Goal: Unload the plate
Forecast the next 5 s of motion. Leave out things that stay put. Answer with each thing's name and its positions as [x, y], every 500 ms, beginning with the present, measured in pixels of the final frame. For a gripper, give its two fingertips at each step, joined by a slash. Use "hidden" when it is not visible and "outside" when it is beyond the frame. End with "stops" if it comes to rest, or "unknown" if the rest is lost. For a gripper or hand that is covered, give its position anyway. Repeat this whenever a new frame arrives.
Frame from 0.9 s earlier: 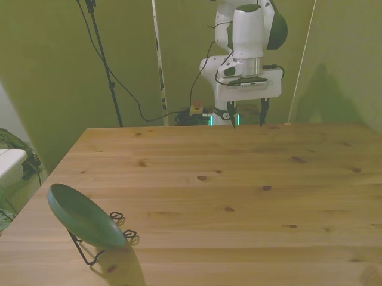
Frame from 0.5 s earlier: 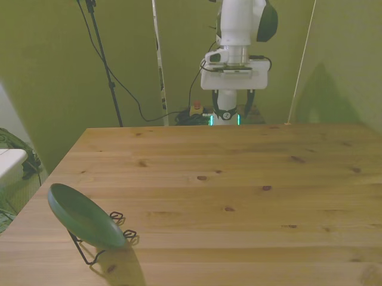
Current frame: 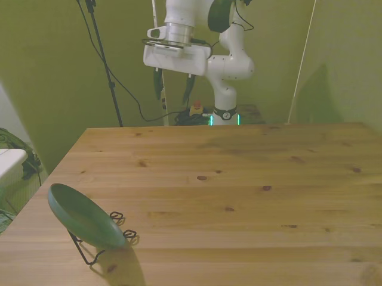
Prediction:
green plate: [87, 216] [87, 216] [87, 216] [87, 216] [87, 216] [87, 216] [87, 216] [87, 216] [87, 216] [69, 232] [99, 216]
black wire plate stand: [96, 237] [96, 237] [96, 237] [96, 237] [96, 237] [96, 237] [96, 237] [96, 237] [96, 237] [82, 247] [85, 247]
gripper: [165, 98]/[188, 103] [118, 101]/[140, 108] [97, 118]/[122, 125] [65, 129]/[88, 139] [44, 156]/[67, 169] [38, 177]/[63, 190] [41, 187]/[67, 201] [46, 191]/[71, 203] [52, 194]/[65, 200] [54, 195]/[59, 197] [59, 195]/[59, 195]

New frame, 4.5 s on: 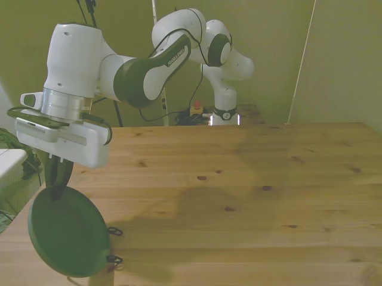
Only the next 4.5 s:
green plate: [69, 232] [99, 216] [128, 200] [178, 190] [228, 190] [211, 186] [203, 187] [195, 188] stops
gripper: [54, 195]/[59, 197] [59, 195]/[59, 195] [64, 173]/[64, 173] [141, 162]/[141, 162] [193, 175]/[193, 175] [178, 175]/[178, 175] [170, 178]/[170, 178] [164, 182]/[164, 182] [161, 183]/[163, 182] [152, 160]/[171, 155]

